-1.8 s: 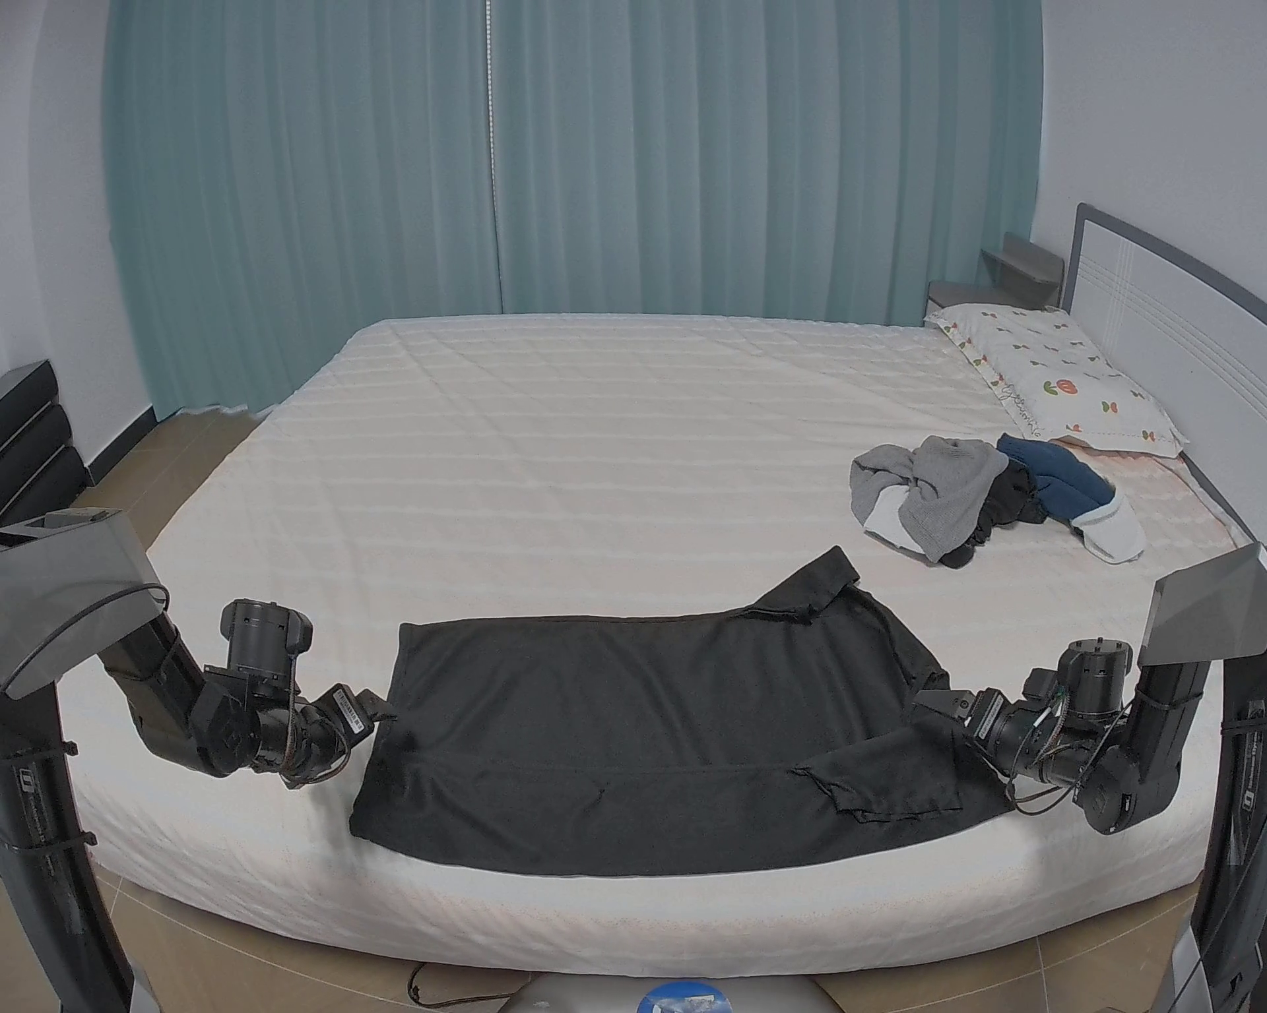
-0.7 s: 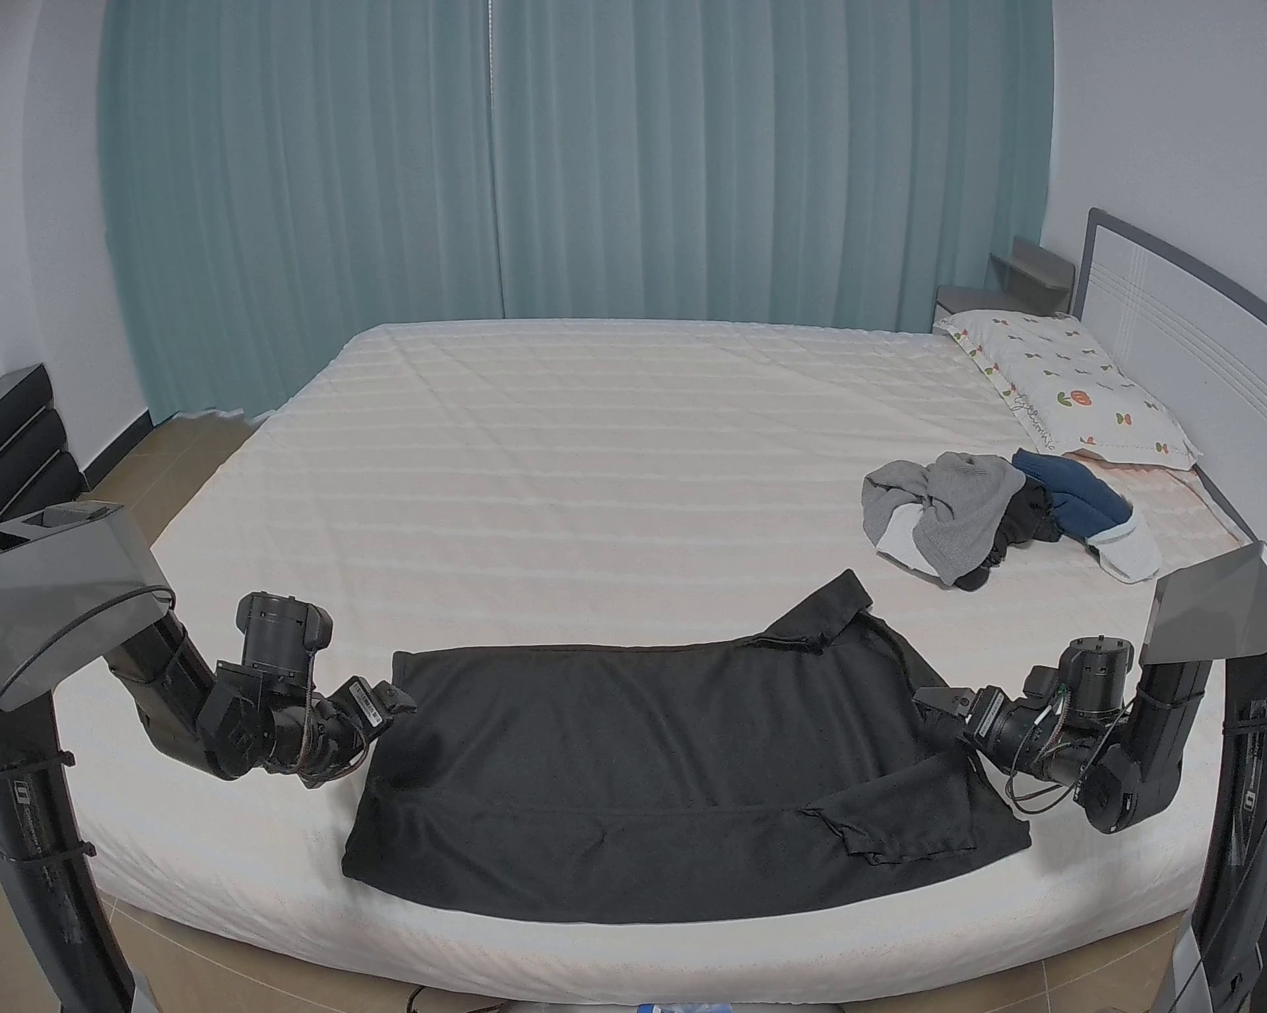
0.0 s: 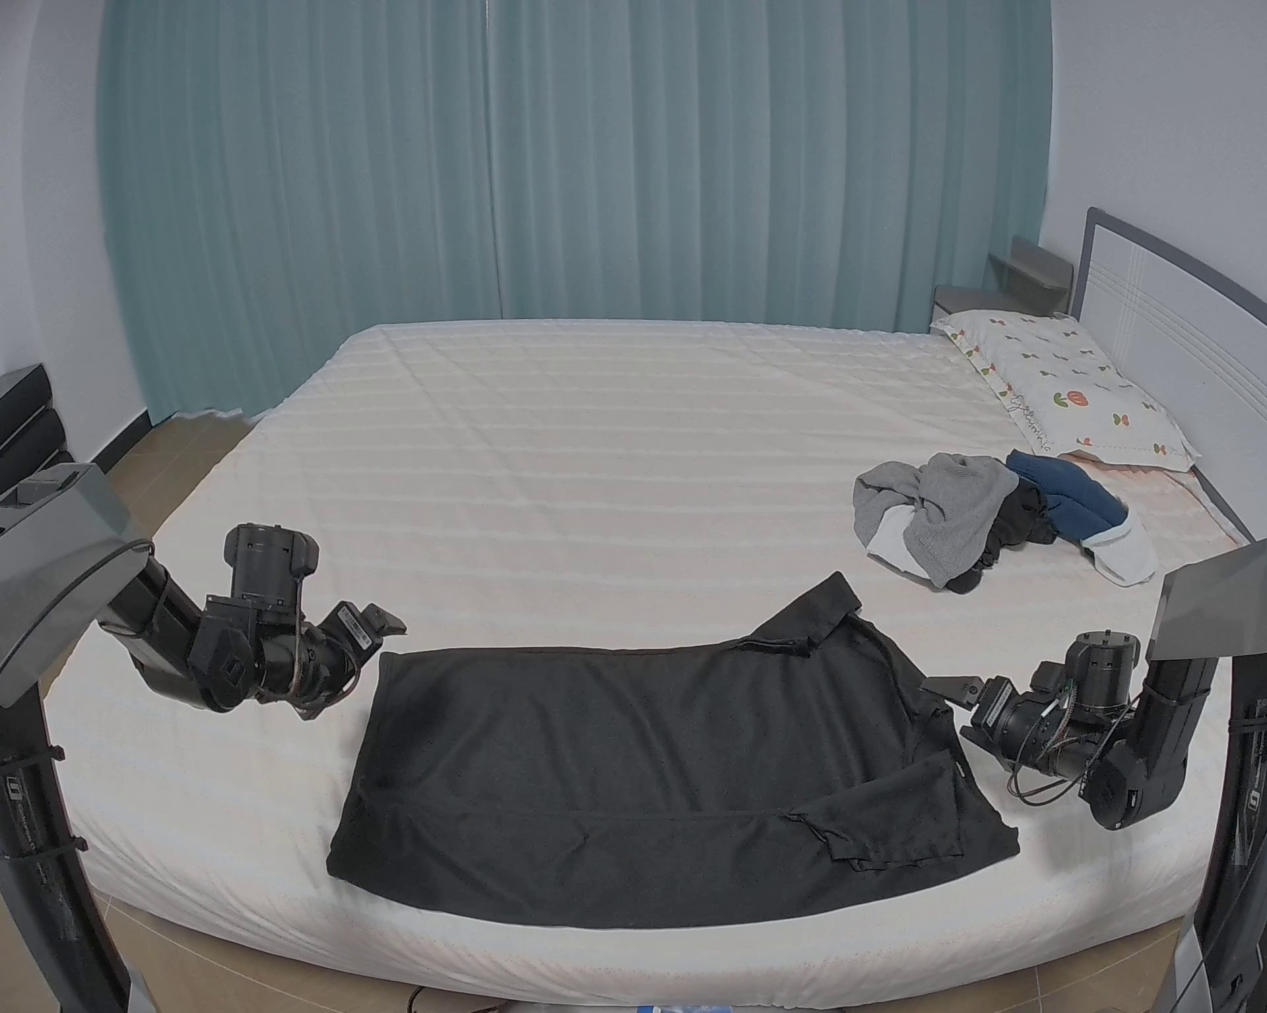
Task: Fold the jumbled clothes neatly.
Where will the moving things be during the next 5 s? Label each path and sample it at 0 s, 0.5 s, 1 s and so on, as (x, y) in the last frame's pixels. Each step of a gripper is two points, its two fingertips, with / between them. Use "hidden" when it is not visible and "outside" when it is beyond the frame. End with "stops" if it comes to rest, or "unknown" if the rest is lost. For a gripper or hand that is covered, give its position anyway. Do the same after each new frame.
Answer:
robot's left gripper: (342, 694)/(400, 633) (373, 657)/(427, 609) (375, 658)/(428, 615) (390, 661)/(422, 636) (392, 655)/(395, 653) (388, 665)/(391, 662) (387, 665)/(390, 663) (387, 665)/(390, 662) (379, 650)/(382, 647) (364, 630)/(367, 628) (362, 626)/(365, 623)
robot's right gripper: (928, 676)/(964, 722) (922, 686)/(958, 731) (907, 695)/(945, 738) (907, 693)/(945, 736) (894, 668)/(936, 710) (861, 632)/(918, 658) (843, 620)/(908, 629) (870, 619)/(873, 619) (909, 608)/(912, 610) (923, 592)/(926, 594) (929, 582)/(932, 584)

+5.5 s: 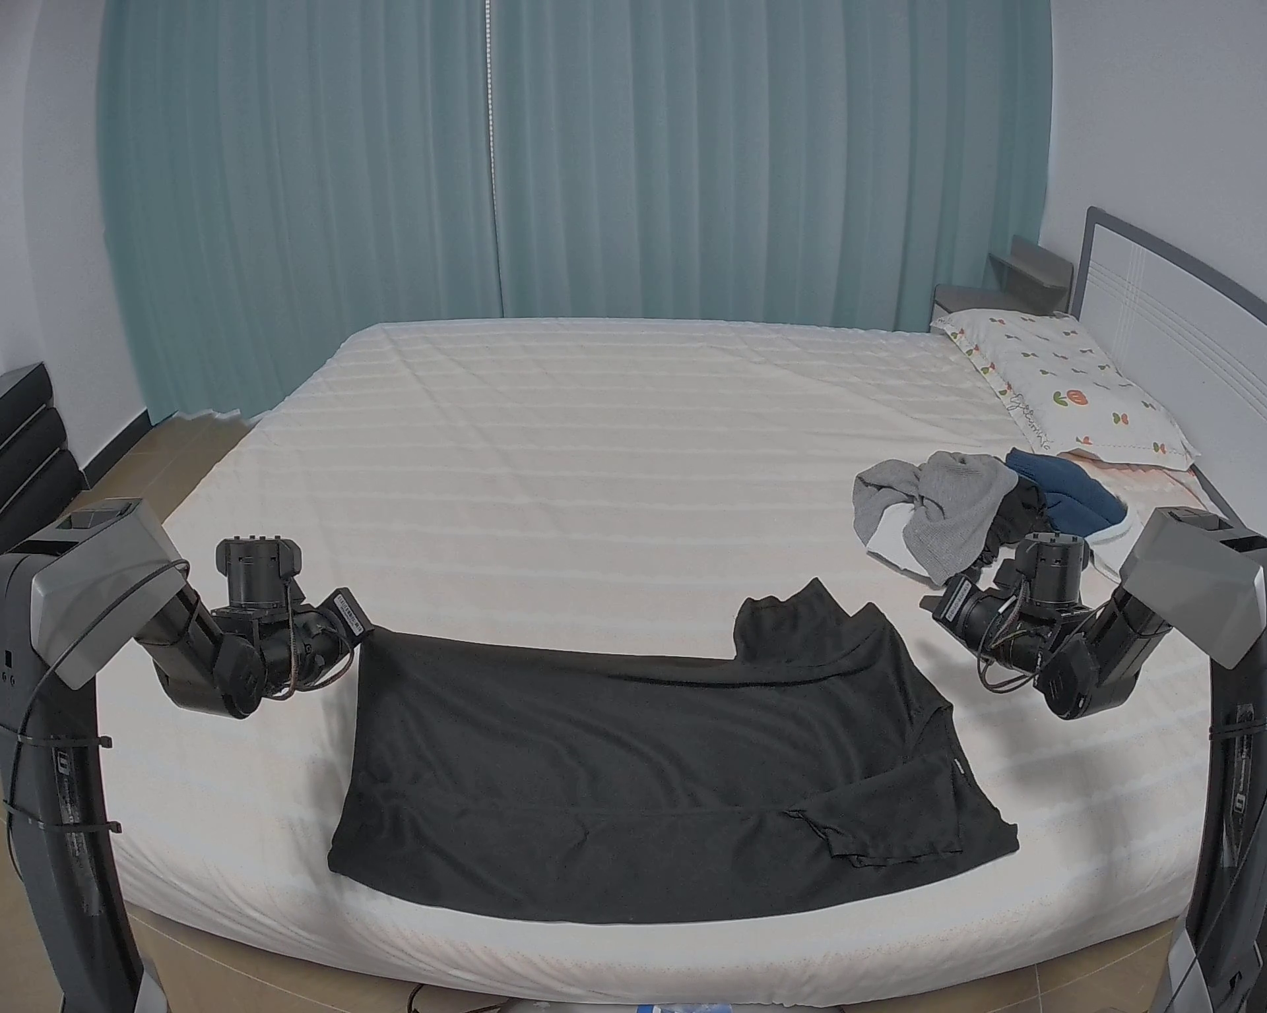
robot's left gripper: (363, 629)/(366, 627) (364, 631)/(367, 629) (362, 632)/(365, 629) (363, 634)/(366, 632) (363, 634)/(366, 632) (362, 632)/(365, 630) (356, 624)/(359, 622) (351, 618)/(354, 616) (360, 617)/(363, 615) (360, 636)/(364, 634) (351, 655)/(355, 653)
robot's right gripper: (929, 594)/(932, 597) (895, 606)/(935, 633) (834, 565)/(895, 593) (826, 574)/(887, 598) (838, 591)/(882, 605) (888, 603)/(891, 604) (915, 572)/(917, 574) (915, 581)/(918, 583) (927, 577)/(929, 579) (922, 596)/(925, 598) (930, 634)/(933, 636)

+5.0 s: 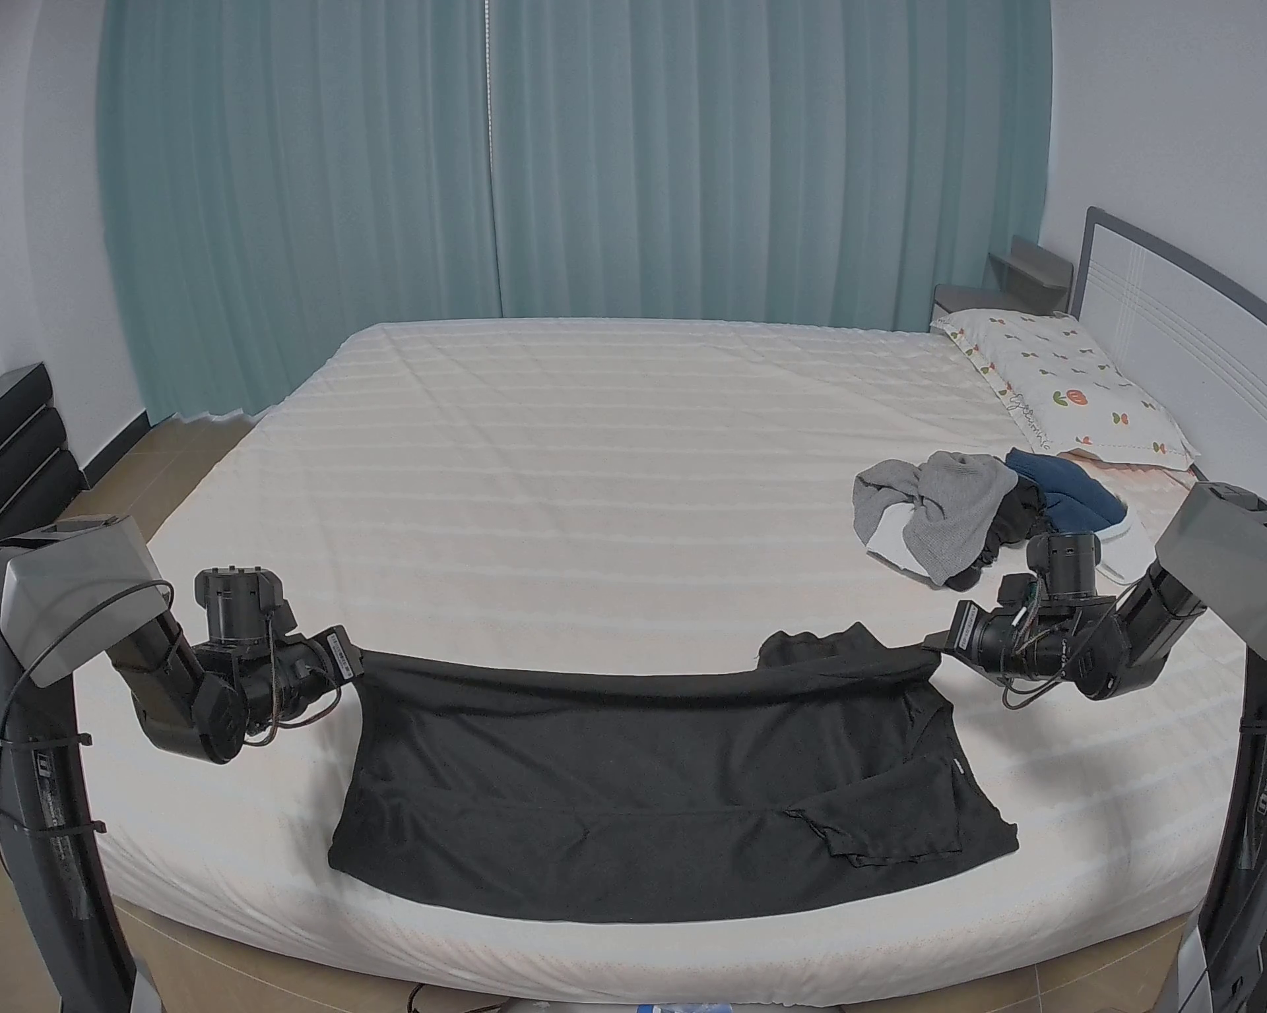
black T-shirt: (673, 782) (675, 799) stops
robot's left gripper: (351, 655)/(355, 653) (343, 706)/(347, 705) (335, 744)/(339, 744) (310, 778)/(372, 775) (304, 755)/(372, 734) (326, 746)/(384, 702) (345, 735)/(403, 688) (360, 721)/(363, 719) stops
robot's right gripper: (930, 634)/(933, 636) (954, 681)/(957, 682) (967, 729)/(970, 730) (944, 740)/(988, 752) (940, 684)/(987, 718) (922, 667)/(966, 710) (922, 668)/(961, 716) (927, 674)/(965, 723) (928, 677)/(966, 724) (929, 677)/(953, 704) (940, 674)/(942, 676)

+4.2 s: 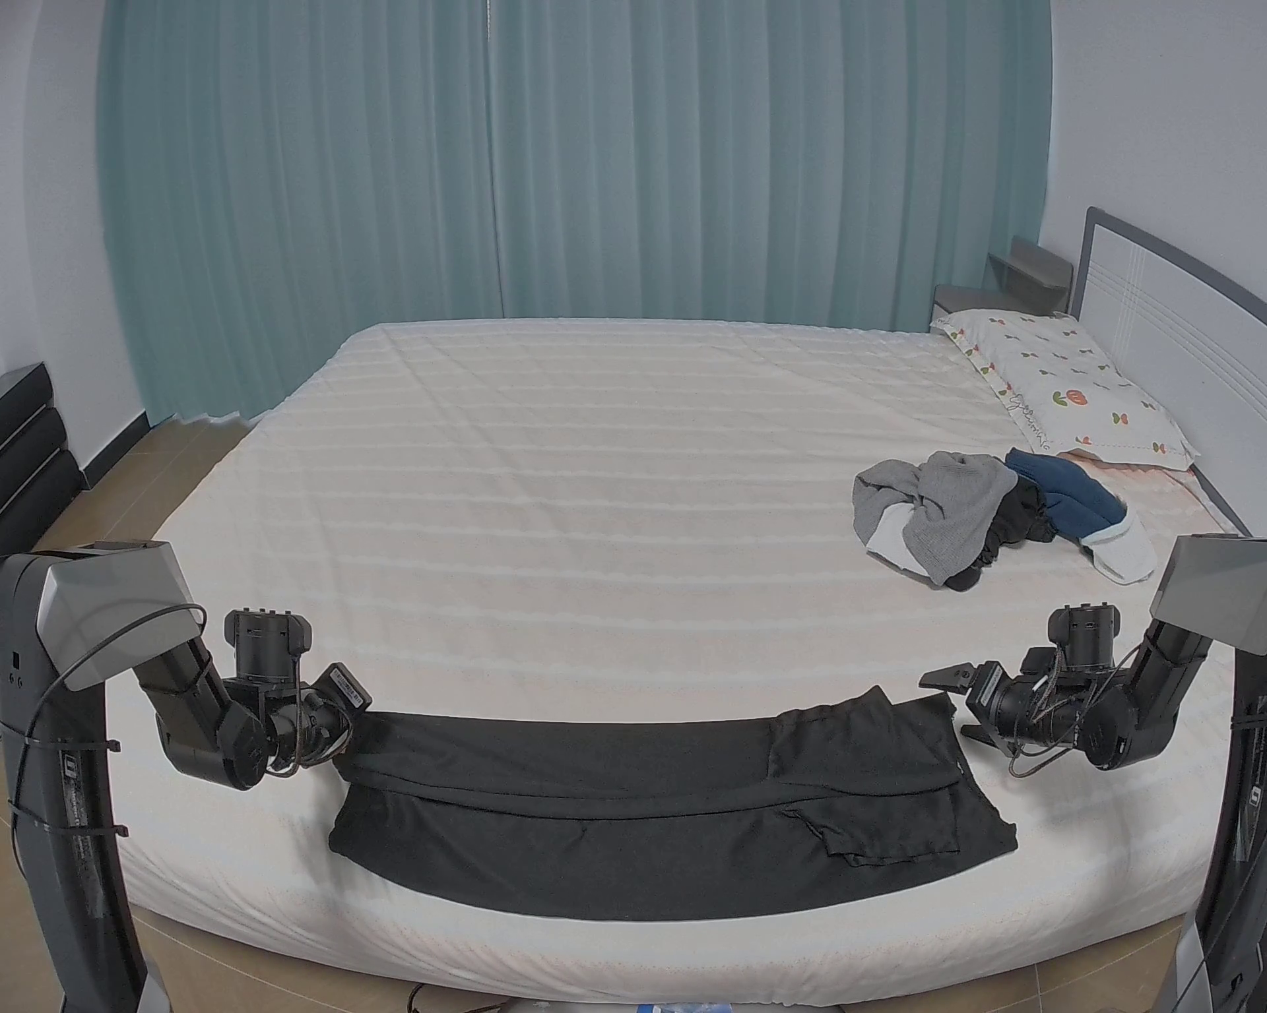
robot's left gripper: (354, 708)/(358, 705) (356, 711)/(359, 708) (357, 714)/(360, 711) (339, 734)/(381, 692) (333, 737)/(384, 685) (332, 738)/(383, 685) (333, 738)/(384, 685) (332, 738)/(383, 685) (313, 731)/(364, 676) (312, 757)/(372, 704) (323, 795)/(382, 736)
robot's right gripper: (927, 673)/(966, 720) (936, 691)/(938, 694) (941, 676)/(943, 679) (924, 650)/(962, 693) (902, 651)/(940, 691) (881, 690)/(925, 723) (912, 723)/(915, 724) (929, 729)/(931, 730) (943, 735)/(945, 736) (920, 707)/(966, 733) (940, 708)/(986, 751)

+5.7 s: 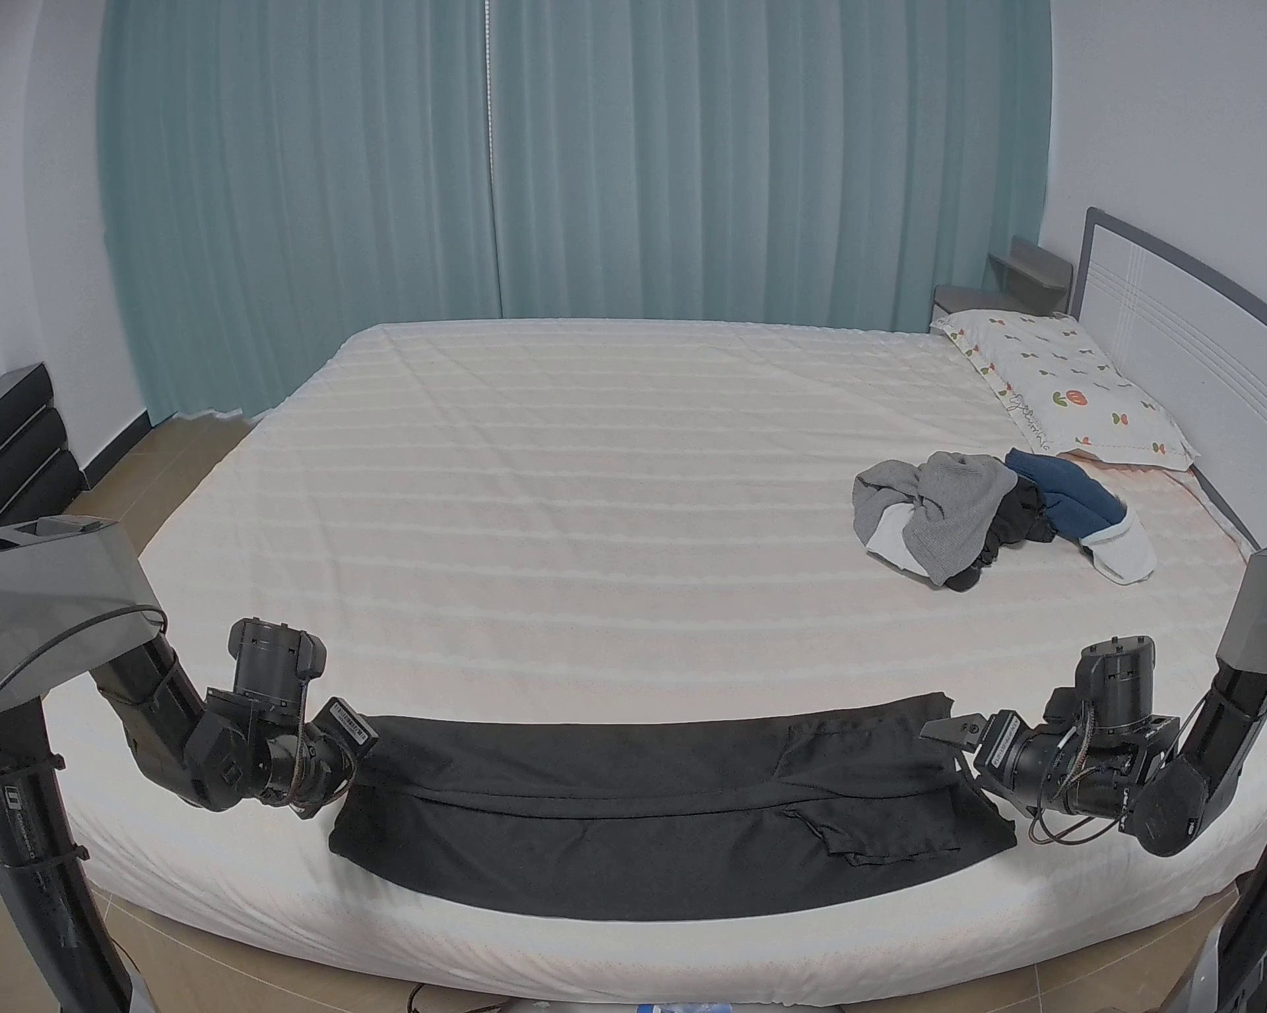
black T-shirt: (673, 809) (673, 809) (673, 809) (673, 809) (673, 809) (673, 809) (673, 809) (673, 809) (673, 808) (667, 790) (664, 773)
robot's left gripper: (354, 765)/(366, 751) (351, 754)/(354, 750) (347, 736)/(350, 733) (348, 727)/(351, 723) (348, 727)/(351, 723) (348, 725)/(351, 721) (349, 725)/(352, 721) (349, 726)/(352, 722) (349, 720)/(352, 716) (348, 664)/(351, 660) (351, 620)/(354, 616)
robot's right gripper: (928, 722)/(980, 771) (935, 736)/(985, 788) (906, 743)/(958, 799) (886, 738)/(937, 797) (915, 771)/(918, 775) (921, 757)/(924, 760) (887, 731)/(937, 791) (908, 763)/(911, 767) (915, 748)/(917, 751) (917, 670)/(919, 673) (919, 603)/(922, 607)

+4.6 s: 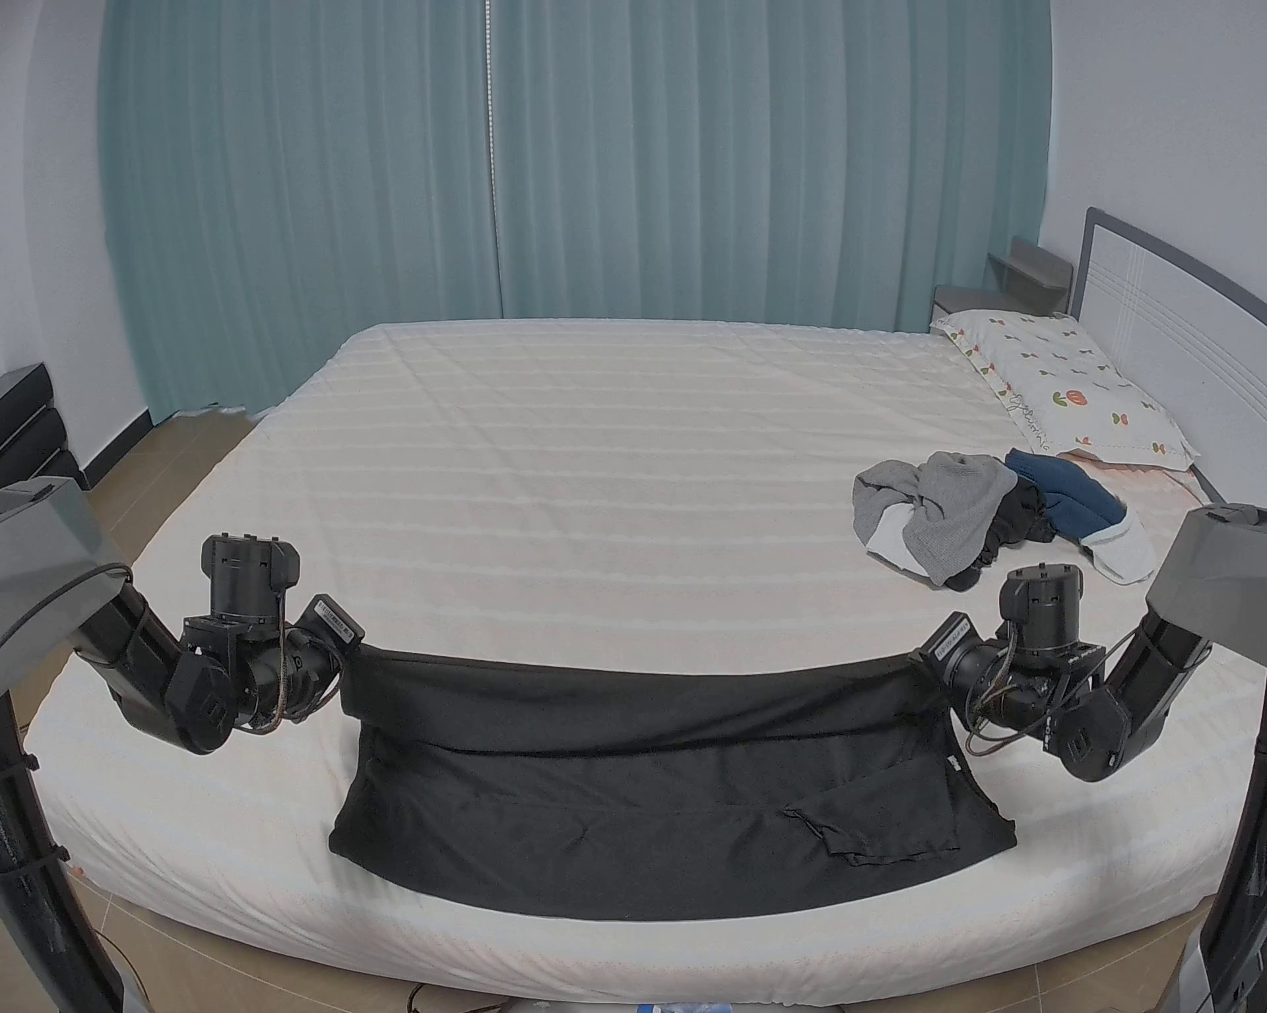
black T-shirt: (665, 785) (664, 770) (663, 757) (662, 757) (665, 765) (672, 794) (675, 804) stops
robot's left gripper: (347, 649)/(350, 645) (352, 619)/(354, 615) (337, 615)/(340, 611) (337, 615)/(339, 611) (335, 631)/(338, 627) (332, 693)/(335, 690) (336, 751)/(340, 748) (341, 780)/(353, 773) (306, 790)/(372, 744) (320, 731)/(379, 676) (349, 735)/(404, 682)
robot's right gripper: (917, 646)/(920, 649) (917, 602)/(920, 605) (909, 588)/(911, 591) (906, 579)/(908, 582) (912, 607)/(915, 610) (922, 684)/(926, 686) (921, 740)/(925, 741) (919, 759)/(925, 761) (899, 717)/(961, 746) (913, 669)/(963, 707) (926, 652)/(958, 705)

